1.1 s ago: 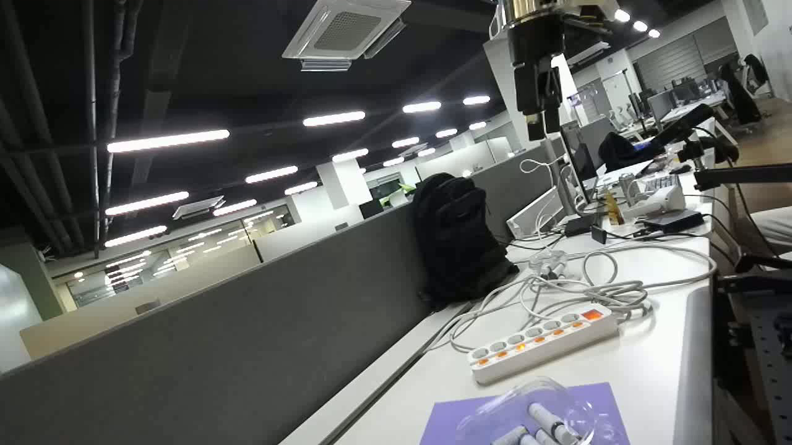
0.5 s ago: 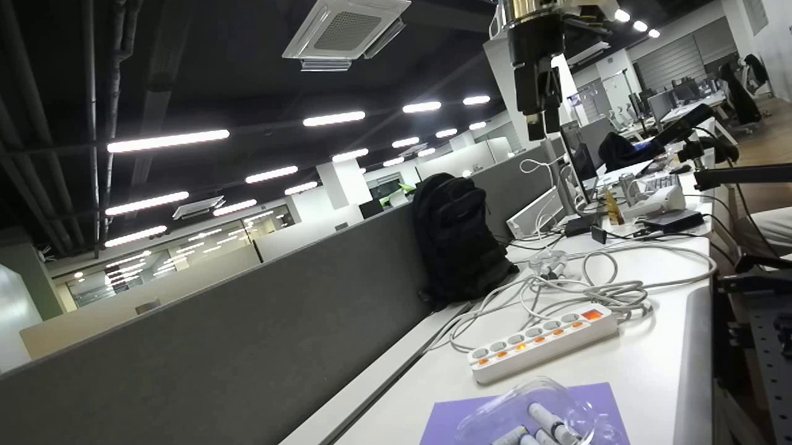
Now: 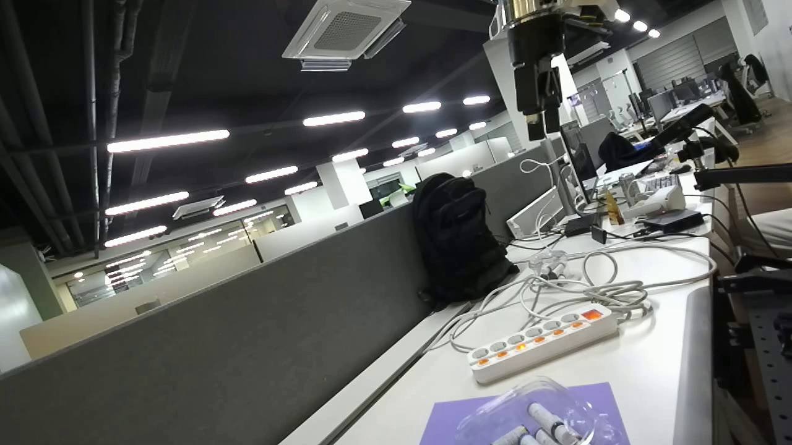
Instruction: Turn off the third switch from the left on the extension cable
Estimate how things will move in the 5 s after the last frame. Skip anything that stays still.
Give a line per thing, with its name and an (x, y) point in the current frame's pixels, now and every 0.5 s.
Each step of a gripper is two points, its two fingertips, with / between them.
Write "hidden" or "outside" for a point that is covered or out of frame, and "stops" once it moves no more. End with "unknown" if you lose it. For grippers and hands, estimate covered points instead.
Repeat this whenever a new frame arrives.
gripper: (550, 132)/(537, 139) (536, 150)/(520, 159) (523, 195)/(502, 207) (505, 247)/(493, 254) (498, 286)/(497, 287) (503, 304)/(503, 304) (505, 307)/(505, 307) (517, 319)/(516, 319) (525, 329)/(525, 329) (524, 334)/(524, 334) (522, 340)/(522, 341)

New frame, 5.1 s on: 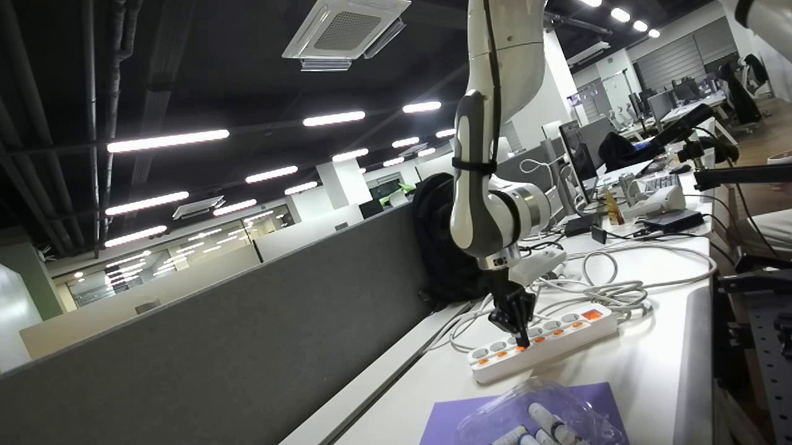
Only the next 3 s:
gripper: (523, 344)/(523, 344) (524, 345)/(523, 345) (523, 342)/(523, 343) (527, 343)/(527, 343) (525, 343)/(525, 343) (491, 323)/(488, 324) (516, 288)/(498, 298)

